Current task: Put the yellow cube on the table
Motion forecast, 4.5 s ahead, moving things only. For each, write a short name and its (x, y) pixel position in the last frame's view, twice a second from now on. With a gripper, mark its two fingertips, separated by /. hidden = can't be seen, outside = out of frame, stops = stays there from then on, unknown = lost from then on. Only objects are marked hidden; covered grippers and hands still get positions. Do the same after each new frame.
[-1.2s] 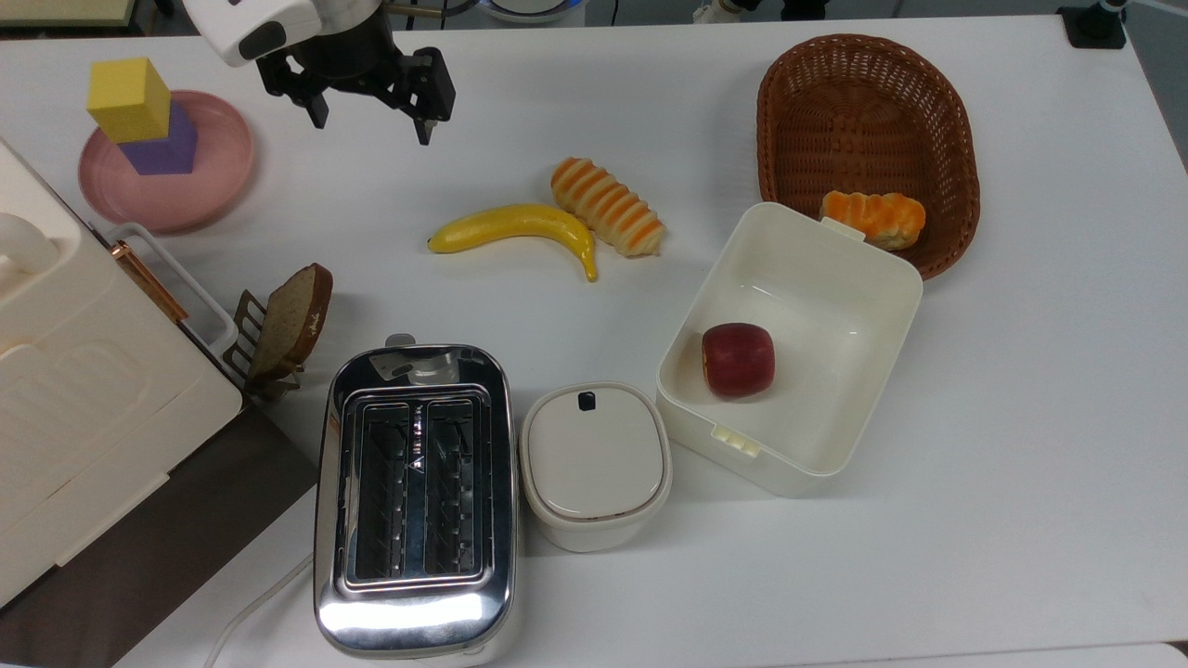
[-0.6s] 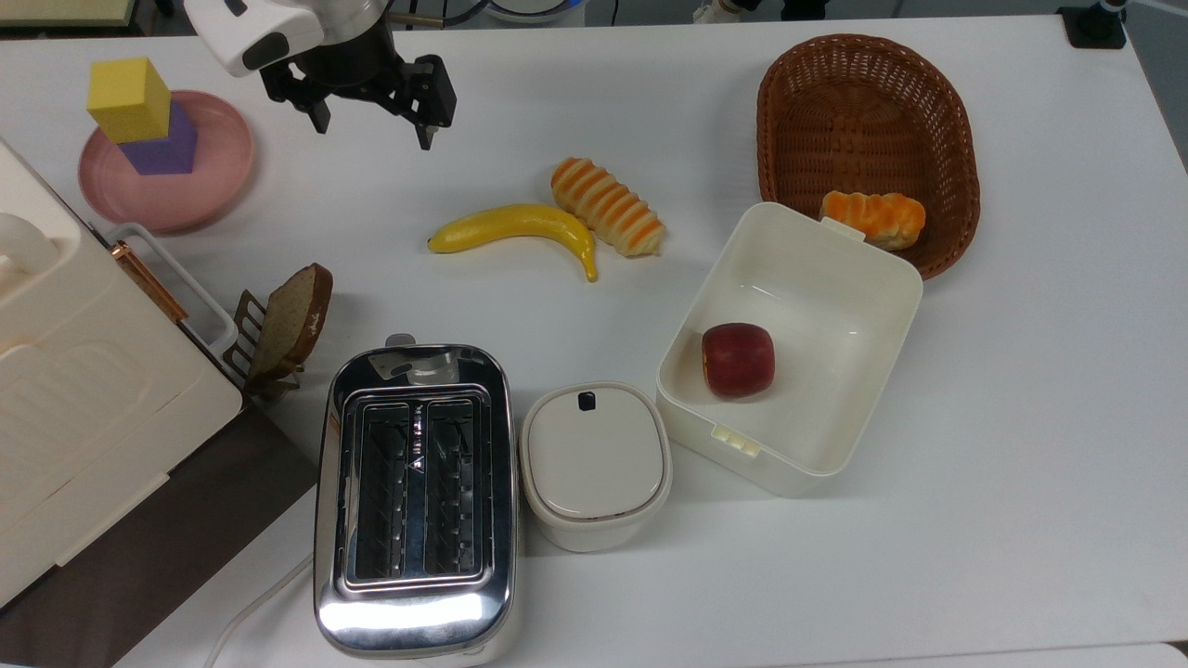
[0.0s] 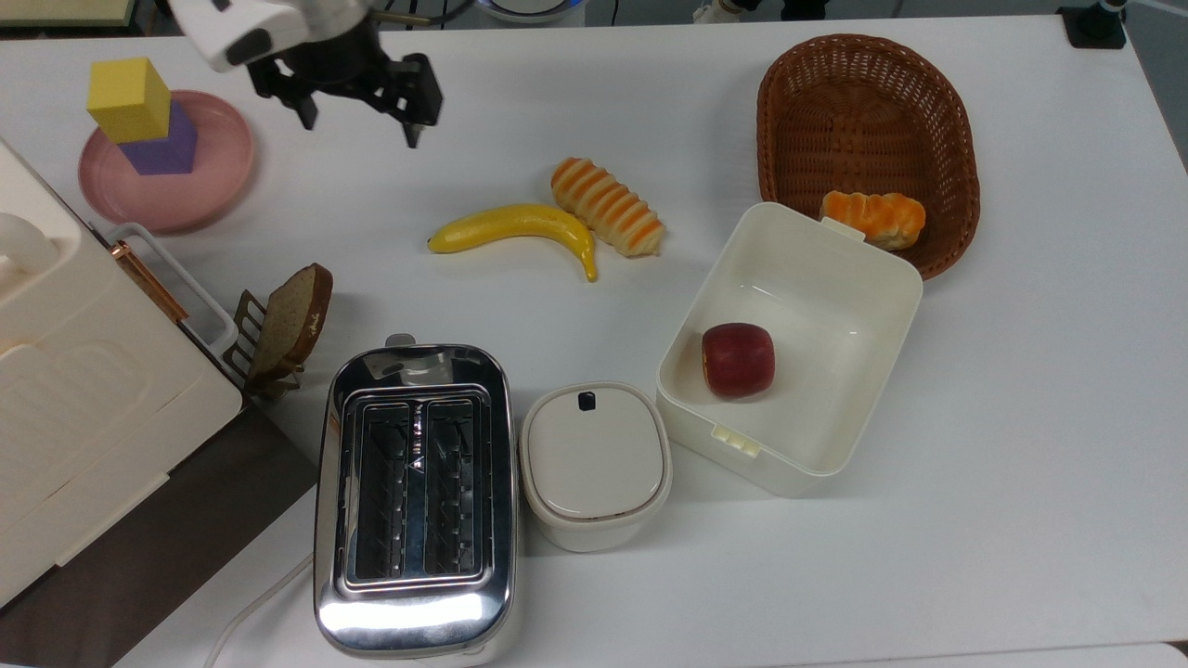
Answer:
yellow cube: (128, 100) (128, 100) (128, 100) (125, 97) (121, 93) (189, 128) (399, 213) (475, 258) (485, 260) (486, 260)
gripper: (317, 124)/(410, 140) (156, 72)/(249, 86) (78, 45)/(167, 51) (92, 94)/(176, 101) (106, 100)/(157, 102) (158, 121)/(210, 123) (379, 209)/(428, 219) (454, 238)/(526, 261) (457, 232)/(534, 255) (374, 143)/(462, 167)

